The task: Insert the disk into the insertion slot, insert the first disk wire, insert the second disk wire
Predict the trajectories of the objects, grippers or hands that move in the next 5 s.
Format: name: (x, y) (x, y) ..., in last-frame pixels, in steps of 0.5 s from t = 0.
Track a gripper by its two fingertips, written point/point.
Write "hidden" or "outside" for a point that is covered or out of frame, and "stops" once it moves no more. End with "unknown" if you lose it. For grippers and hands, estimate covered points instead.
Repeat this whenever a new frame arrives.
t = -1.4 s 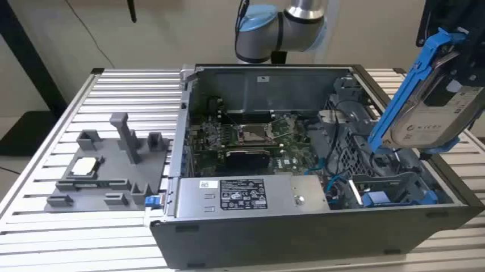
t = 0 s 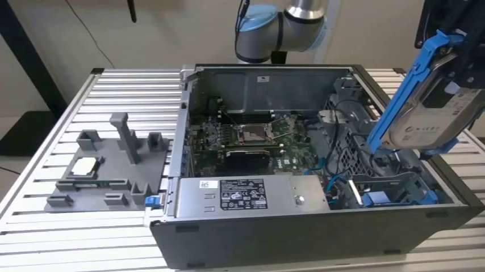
hard disk in blue caddy: (436, 100) (433, 105) (429, 111) (426, 117) (422, 122) (419, 128) (415, 133) (412, 138) (410, 140) (408, 143) (406, 146)
gripper: (418, 93)/(431, 105) (416, 100)/(428, 111) (413, 105)/(425, 117) (410, 110)/(421, 122) (407, 116)/(418, 128) (405, 121)/(416, 133) (403, 125)/(414, 137) (401, 129)/(411, 141) (399, 132)/(409, 145) (398, 134)/(408, 146) (397, 136)/(406, 149)

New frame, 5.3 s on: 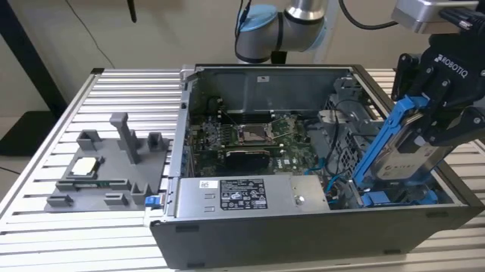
hard disk in blue caddy: (405, 148) (404, 151) (403, 154) (402, 157) (399, 162) (396, 165) (394, 167) (393, 168) (385, 187) (377, 206) (377, 206)
gripper: (396, 138)/(406, 150) (396, 140)/(405, 152) (396, 142)/(406, 155) (395, 146)/(404, 158) (392, 150)/(401, 163) (388, 153)/(397, 166) (385, 154)/(393, 166) (384, 153)/(392, 166) (383, 151)/(394, 167) (383, 148)/(396, 167) (385, 143)/(399, 163)

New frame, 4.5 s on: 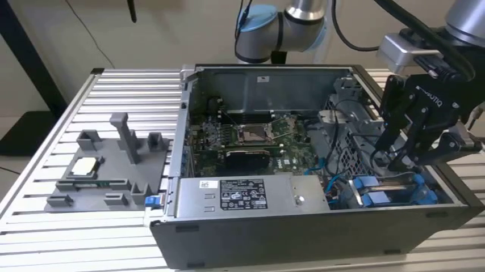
gripper: (383, 148)/(396, 167) (385, 143)/(399, 163) (385, 141)/(399, 161) (388, 139)/(402, 159) (390, 136)/(404, 155) (389, 134)/(403, 153) (385, 133)/(399, 151) (385, 134)/(398, 152) (386, 135)/(396, 149) stops

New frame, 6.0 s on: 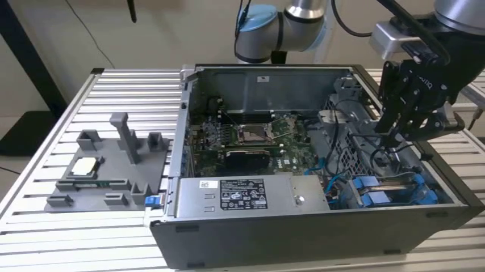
black disk cable: (368, 137) (368, 137) (368, 137) (368, 137) (368, 137) (368, 137) (369, 137) (371, 138) (373, 139) (375, 140) (377, 141)
gripper: (381, 131)/(390, 145) (383, 134)/(389, 144) (384, 135)/(390, 145) (385, 138)/(388, 142) (385, 138)/(388, 142) (385, 138)/(388, 142) (386, 138)/(389, 143) (390, 141)/(393, 146) (392, 145)/(396, 149) (395, 148)/(399, 153) (398, 152)/(401, 157)

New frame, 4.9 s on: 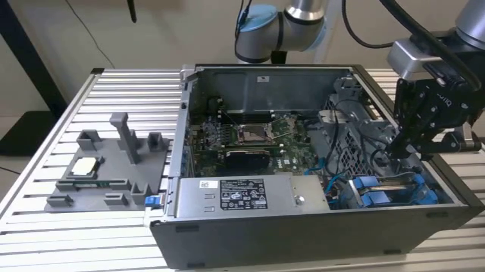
black disk cable: (377, 141) (378, 142) (379, 143) (381, 144) (382, 144) (384, 145) stops
gripper: (397, 151)/(401, 156) (398, 154)/(401, 159) (400, 157)/(403, 162) (403, 160)/(407, 165) (406, 163)/(409, 168) (405, 165)/(409, 171) (403, 168)/(407, 173) stops

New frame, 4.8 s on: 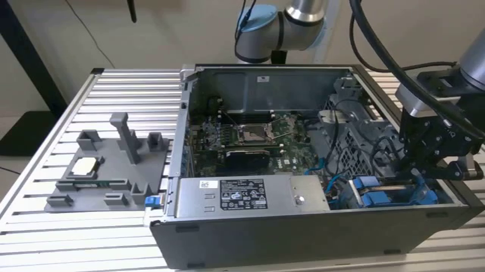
gripper: (403, 171)/(406, 176) (402, 171)/(405, 176) (402, 172)/(405, 177) (402, 172)/(405, 177) (401, 172)/(404, 177) (400, 174)/(403, 179) (399, 174)/(402, 179) (401, 168)/(407, 177) (408, 159)/(414, 168) (413, 153)/(420, 162) (421, 152)/(428, 161)

